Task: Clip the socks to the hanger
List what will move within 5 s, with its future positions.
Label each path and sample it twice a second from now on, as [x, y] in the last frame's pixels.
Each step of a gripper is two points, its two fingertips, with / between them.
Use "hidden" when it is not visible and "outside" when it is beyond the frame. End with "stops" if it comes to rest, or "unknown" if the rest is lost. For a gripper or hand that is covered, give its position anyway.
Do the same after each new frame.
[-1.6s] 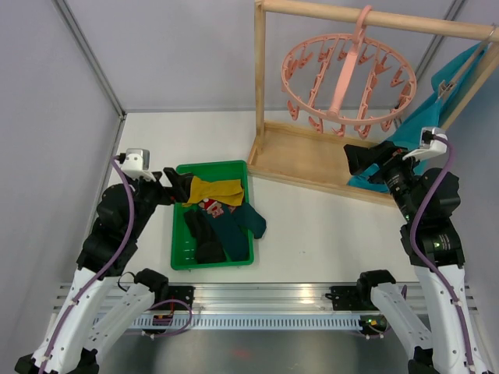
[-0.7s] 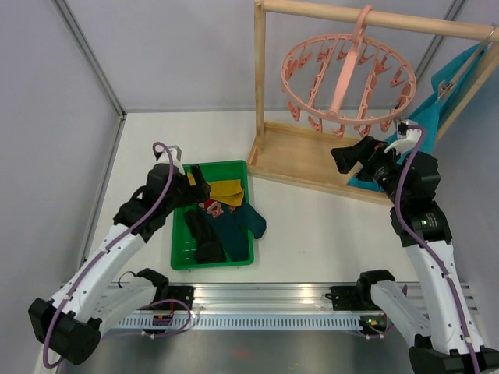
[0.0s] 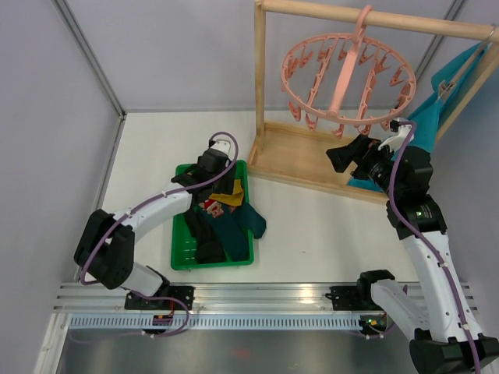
yellow sock: [215, 189] [215, 189] [215, 189] [215, 189] [215, 189] [215, 189] [215, 189] [215, 188] [221, 178] [243, 166] [257, 173]
robot's left gripper: [210, 181]/[230, 184] [221, 182]/[237, 190] [223, 184]/[238, 193] [224, 188]/[239, 197] [226, 184]/[237, 191] [228, 187]/[239, 194] [228, 190]/[235, 194] [232, 184]/[232, 184] [230, 159]/[230, 159] [241, 146]/[241, 146] [262, 156]/[262, 156]
robot's right gripper: [329, 151]/[352, 155] [329, 150]/[353, 154] [330, 151]/[354, 155] [330, 151]/[354, 155] [330, 151]/[354, 155] [331, 151]/[355, 155] [331, 151]/[355, 156] [332, 151]/[356, 156] [335, 145]/[360, 150] [345, 116]/[373, 118] [336, 134]/[360, 129]

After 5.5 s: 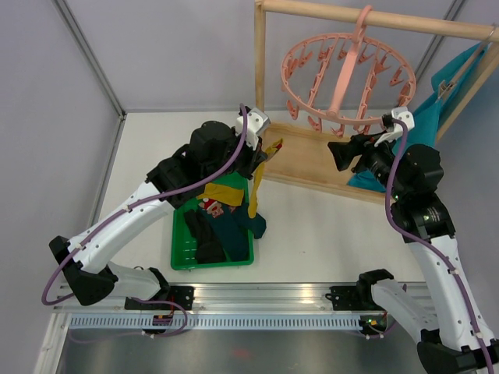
yellow sock: [260, 174] [261, 175] [261, 175] [261, 175] [261, 175] [269, 178] [286, 181] [299, 177] [303, 172] stops
robot's left gripper: [266, 156]/[266, 156] [266, 156]/[266, 156] [266, 156]/[266, 156] [266, 156]/[266, 156] [266, 156]/[266, 156] [275, 160]/[275, 160] [294, 162]/[294, 162] [305, 162]/[305, 162] [308, 156]/[308, 156] stops
robot's right gripper: [330, 143]/[352, 137] [328, 133]/[351, 126] [321, 134]/[342, 127] [319, 133]/[340, 126] [320, 131]/[337, 125] [324, 127]/[334, 124] [328, 127]/[337, 125] stops

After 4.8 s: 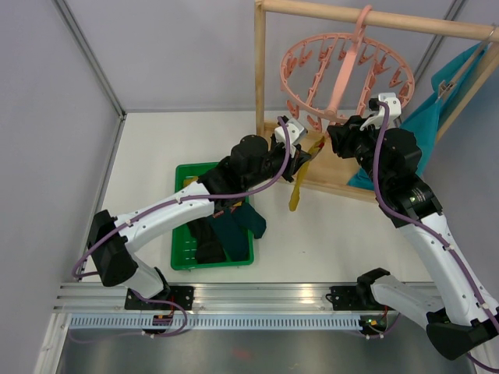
yellow sock: [303, 171] [305, 169] [306, 167] [308, 163] [309, 163] [291, 146] [289, 136] [279, 111] [292, 104] [293, 96] [301, 99]
robot's left gripper: [309, 155]/[309, 155] [311, 153]/[311, 153] [313, 149]/[313, 149] [316, 147]/[316, 147] [313, 144]/[313, 144] [294, 117]/[294, 117] [277, 106]/[286, 108] [225, 134]/[249, 133] [182, 191]/[197, 181] [184, 198]/[195, 184] [189, 197]/[198, 182]
robot's right gripper: [331, 127]/[339, 126] [330, 127]/[338, 126] [330, 127]/[338, 126] [331, 127]/[339, 127] [326, 127]/[348, 126] [331, 130]/[355, 127] [332, 136]/[357, 133] [334, 142]/[360, 138] [334, 149]/[359, 143] [332, 150]/[357, 145] [331, 152]/[356, 146]

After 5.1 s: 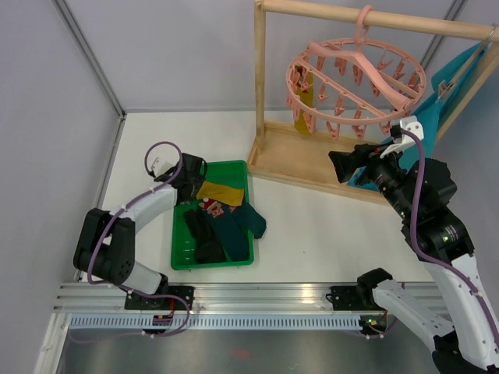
yellow sock: [303, 100] [286, 93] [303, 103] [281, 94] [302, 105] [291, 96] [288, 97] [294, 103] [298, 103] [289, 97] [294, 101]
yellow sock: [216, 193] [216, 193] [216, 193] [217, 192] [212, 169] [245, 192] [265, 195] [268, 185] [262, 186] [248, 201] [247, 205]
robot's left gripper: [189, 196]/[197, 181] [189, 195]/[196, 182] [190, 194]/[195, 184] [193, 182]/[193, 182] [201, 152]/[201, 152] [253, 156]/[253, 156] [264, 178]/[264, 178] [263, 156]/[263, 156] [258, 166]/[258, 166] [237, 189]/[237, 189] [218, 192]/[226, 190]
robot's right gripper: [331, 152]/[356, 146] [331, 153]/[356, 148] [331, 154]/[356, 148] [331, 154]/[356, 148] [329, 153]/[353, 147] [322, 146]/[346, 139] [317, 149]/[339, 140] [313, 152]/[334, 144] [312, 155]/[333, 147] stops

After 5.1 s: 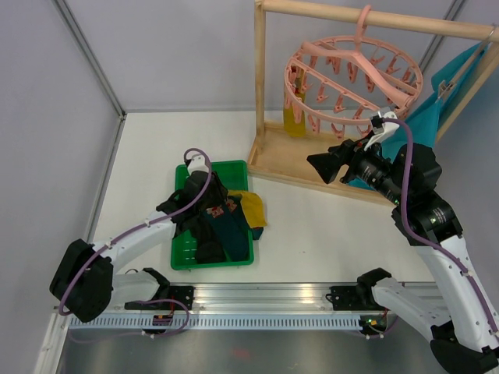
yellow sock: [247, 205] [247, 205] [247, 205] [247, 205] [247, 205] [247, 205] [246, 204] [244, 202] [243, 201] [259, 191] [276, 181]
robot's left gripper: [217, 192]/[226, 190] [218, 182]/[228, 182] [246, 201]/[252, 207] [248, 216]/[253, 224] [247, 211]/[253, 218] [257, 216]/[262, 224] [253, 216]/[258, 226] [252, 216]/[255, 222] [257, 212]/[257, 212] [278, 173]/[278, 173] [291, 161]/[291, 161]
robot's right gripper: [309, 157]/[330, 149] [312, 158]/[333, 150] [312, 159]/[334, 151] [315, 160]/[336, 152] [316, 160]/[338, 152] [316, 161]/[339, 153] [317, 162]/[340, 153] [317, 163]/[340, 155] [318, 163]/[341, 155] [327, 148]/[353, 142] [339, 129]/[365, 126]

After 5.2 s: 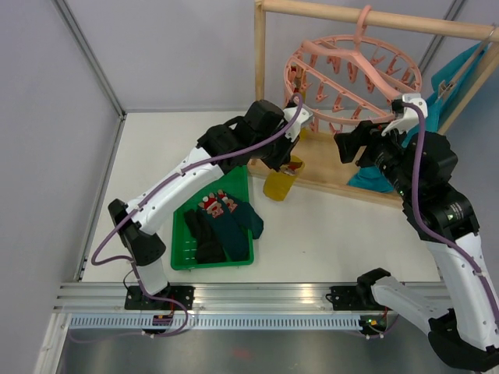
robot's right gripper: [337, 135]/[362, 132] [326, 141]/[351, 139] [322, 141]/[349, 141] [324, 135]/[352, 135] [322, 132]/[349, 132] [324, 129]/[349, 129] [328, 126]/[351, 127] [332, 125]/[343, 125] [326, 125]/[341, 125] [318, 128]/[332, 127] [315, 129]/[334, 128]

